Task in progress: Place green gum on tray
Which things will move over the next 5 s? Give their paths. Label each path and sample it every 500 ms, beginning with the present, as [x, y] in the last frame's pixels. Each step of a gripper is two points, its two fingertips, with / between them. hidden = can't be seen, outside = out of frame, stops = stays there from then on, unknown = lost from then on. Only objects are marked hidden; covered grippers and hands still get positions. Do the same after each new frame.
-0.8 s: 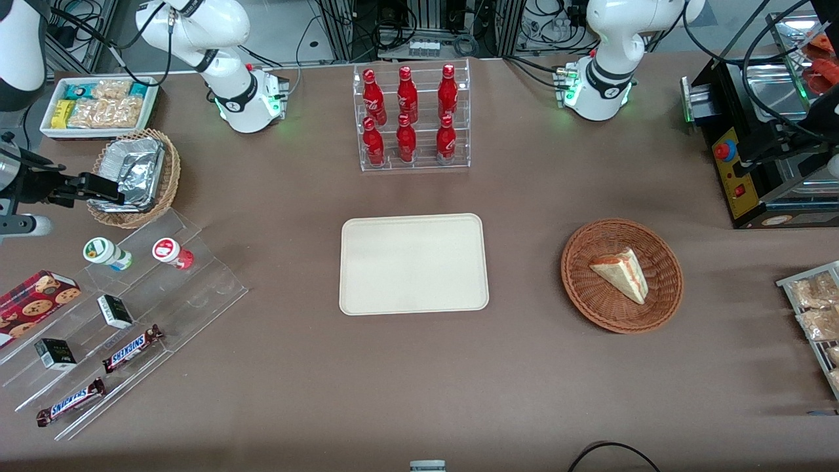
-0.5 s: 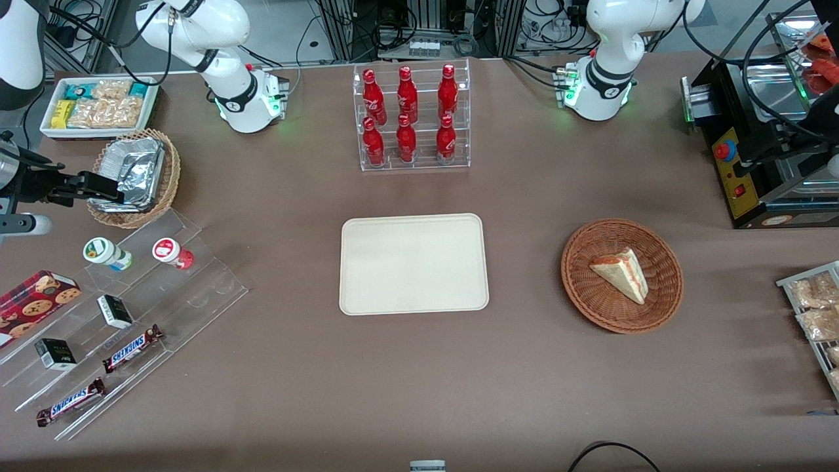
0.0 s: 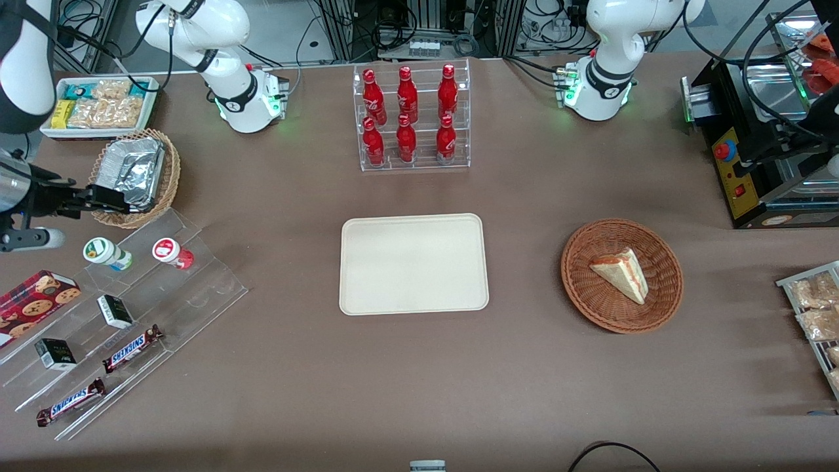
green and white gum bottle: [107, 253] [107, 253] [107, 253] [107, 253] [107, 253] [107, 253] [107, 253] [109, 254] [138, 255] [206, 253] [279, 250]
gripper: [82, 214]/[127, 210] [84, 236]/[126, 223] [69, 254]/[108, 230] [71, 260]/[107, 234] [76, 264]/[111, 238] [86, 265]/[118, 240] [95, 262]/[115, 246] [87, 262]/[108, 245] [116, 262]/[139, 246] [191, 256]/[215, 243] [266, 249]/[291, 242]

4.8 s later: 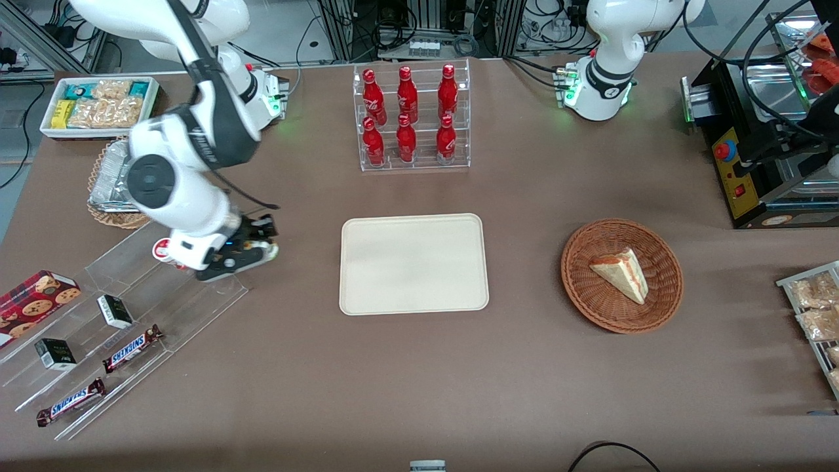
green and white gum bottle: [261, 249] [319, 252] [376, 256] hidden hidden hidden hidden [409, 265] stops
gripper: [247, 249]/[271, 240] [306, 248]/[330, 244] [362, 250]/[385, 249] [394, 255]/[416, 255] [398, 260]/[419, 261] [397, 263]/[425, 264] [395, 265]/[430, 265] [379, 253]/[415, 248] [352, 237]/[392, 232] [316, 235]/[358, 228] [230, 247]/[272, 250]

